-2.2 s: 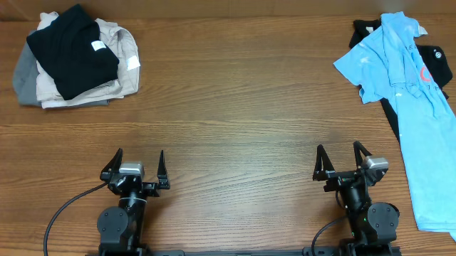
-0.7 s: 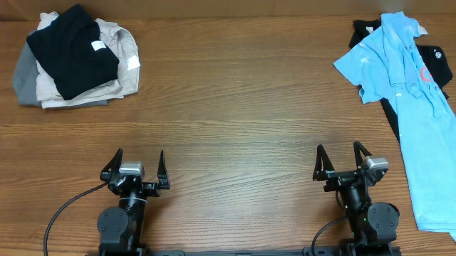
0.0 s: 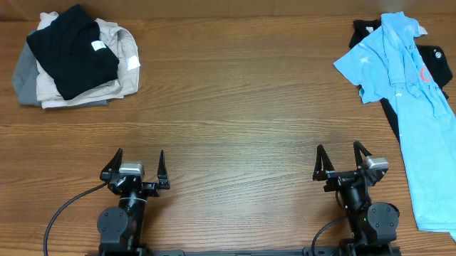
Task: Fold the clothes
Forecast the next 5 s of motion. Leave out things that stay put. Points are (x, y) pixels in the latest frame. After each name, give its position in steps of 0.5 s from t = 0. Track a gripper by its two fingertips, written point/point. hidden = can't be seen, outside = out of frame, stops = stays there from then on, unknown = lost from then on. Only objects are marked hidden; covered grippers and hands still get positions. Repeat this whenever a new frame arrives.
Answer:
robot's right gripper: (320, 147)/(355, 143) (320, 147)/(355, 143) (320, 147)/(355, 143) (320, 147)/(355, 143) (320, 147)/(355, 143) (312, 150)/(343, 144) (306, 157)/(332, 140) (342, 69)/(382, 73) (352, 70)/(387, 76) (351, 80)/(383, 84) (355, 89)/(383, 93)

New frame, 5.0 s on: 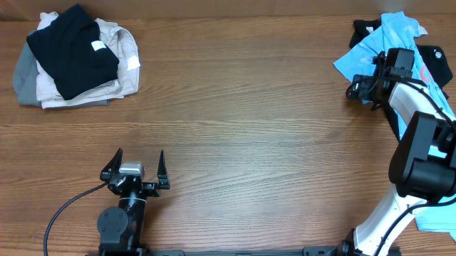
light blue t-shirt: (413, 110) (413, 110) (413, 110) (406, 110) (399, 111) (390, 113) (375, 124) (341, 115) (295, 145) (285, 148) (284, 147)
black shirt with logo: (418, 103) (418, 103) (418, 103) (409, 103) (401, 103) (389, 103) (361, 102) stops
robot's right gripper: (355, 89)/(383, 93) (357, 88)/(381, 91) (357, 88)/(372, 90) (362, 88)/(362, 88) (362, 75)/(362, 75) (298, 72)/(298, 72) (331, 54)/(331, 54) (316, 52)/(316, 52) (205, 109)/(209, 108) (301, 52)/(311, 52) (312, 73)/(312, 73)

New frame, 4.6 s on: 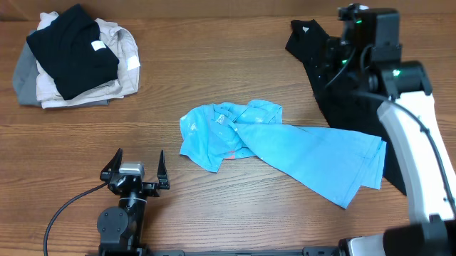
black shirt with logo: (361, 102) (361, 102) (361, 102) (385, 113) (410, 124) (423, 131) (427, 135) stops
robot's right gripper: (322, 51)/(322, 51) (311, 78)/(311, 78) (323, 88)/(323, 88) (328, 88)/(328, 88) (401, 104)/(401, 104) (437, 122)/(442, 125) (444, 117)/(446, 120) (414, 146)/(414, 147) (401, 163)/(401, 164) (386, 176)/(386, 176) (395, 176)/(395, 178)

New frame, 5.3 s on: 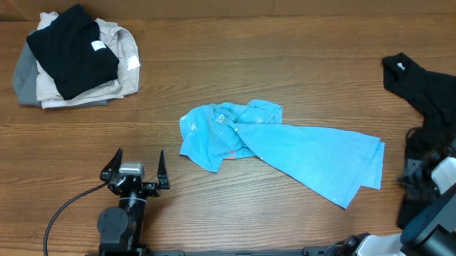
robot's left gripper: (122, 150)/(161, 151) (122, 150)/(161, 151) (122, 150)/(161, 151) (122, 150)/(161, 151) (122, 150)/(161, 151) (141, 149)/(175, 153) (158, 157)/(187, 163) (169, 166)/(197, 163) (170, 153)/(200, 149) (167, 141)/(198, 139) (177, 144)/(206, 145)
robot's right gripper: (413, 188)/(413, 189) (440, 180)/(439, 187) (389, 119)/(404, 155) (356, 133)/(379, 164) stops

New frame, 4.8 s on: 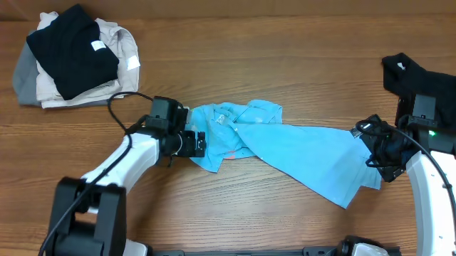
light blue t-shirt: (284, 147) (284, 147) (283, 147) (269, 147) (251, 147) (234, 148) (217, 148) (217, 148) (218, 149) (218, 150) (211, 155)
robot's left gripper: (175, 146)/(205, 146) (184, 146)/(199, 147) (181, 149)/(181, 148) (153, 136)/(153, 136) (110, 151)/(110, 151) (100, 157)/(100, 157) (103, 157)/(104, 156) (103, 157)/(104, 156) (103, 158)/(105, 157) (107, 159)/(107, 159) (89, 142)/(89, 142)
robot's right gripper: (355, 134)/(378, 165) (355, 134)/(378, 164) (356, 134)/(379, 165) (350, 147)/(375, 177) (333, 153)/(358, 181) (291, 172)/(316, 192) (277, 189)/(298, 204) (280, 194)/(296, 205) (286, 200)/(289, 202) (298, 196)/(298, 196) (307, 143)/(307, 143)

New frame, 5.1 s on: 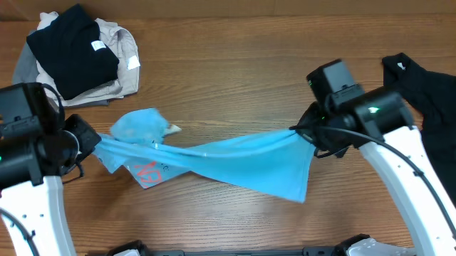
light blue t-shirt: (210, 156) (227, 161) (232, 160) (245, 149) (262, 146) (261, 146) (259, 146) (256, 146) stops
robot's left gripper: (86, 142)/(86, 142) (68, 167)/(104, 138) (89, 144)/(122, 121) (107, 138)/(135, 118) (142, 130)/(171, 118) (170, 137)/(195, 132) (159, 147)/(180, 144) (179, 134)/(203, 139) (190, 136)/(211, 144) (197, 146)/(214, 153) (192, 142)/(212, 150)
robot's right gripper: (311, 136)/(311, 136) (326, 122)/(326, 122) (334, 118)/(334, 118) (351, 96)/(351, 96) (369, 90)/(369, 90) (367, 88)/(368, 89) (359, 85)/(360, 86) (351, 82)/(352, 83) stops

